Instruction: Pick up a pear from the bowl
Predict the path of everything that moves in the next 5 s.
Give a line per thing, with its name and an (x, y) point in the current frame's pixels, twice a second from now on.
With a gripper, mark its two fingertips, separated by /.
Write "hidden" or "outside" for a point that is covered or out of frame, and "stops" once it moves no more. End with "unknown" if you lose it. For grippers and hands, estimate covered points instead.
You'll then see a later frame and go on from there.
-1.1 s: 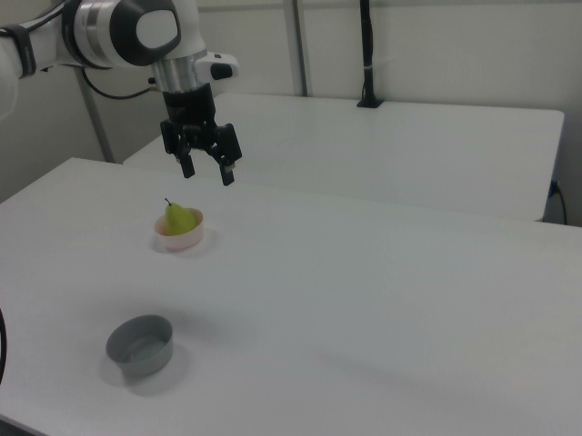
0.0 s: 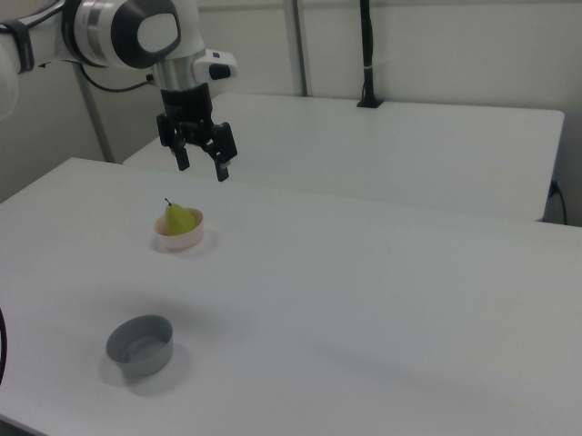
gripper: (224, 179)/(188, 169) (206, 167)/(174, 155) (180, 158)/(149, 147) (181, 189)/(153, 179) (188, 213)/(160, 204) (196, 226)/(168, 220) (189, 228)/(161, 223) (191, 219)/(164, 213) (191, 218)/(164, 213) (190, 223)/(166, 217) (188, 223)/(168, 218)

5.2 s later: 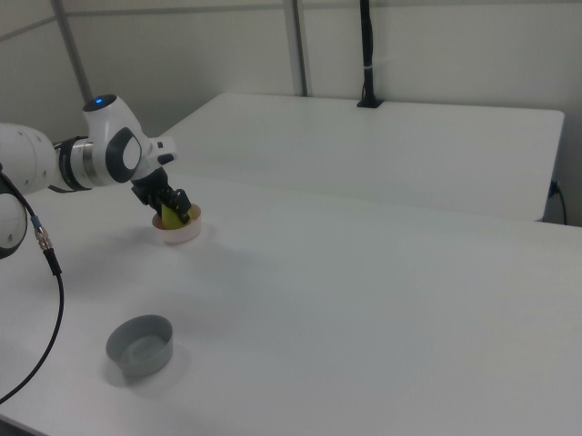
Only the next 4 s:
green pear: (175, 217) (179, 207) (183, 197) (189, 195) (202, 234) (216, 272) (222, 288) (221, 293) (218, 297)
gripper: (186, 221)/(166, 216) (183, 183)/(162, 178) (189, 180)/(166, 176) (203, 204)/(176, 202) (222, 248)/(194, 244) (233, 287)/(206, 283) (238, 297)/(211, 293) (246, 282)/(210, 278) (248, 242)/(211, 238)

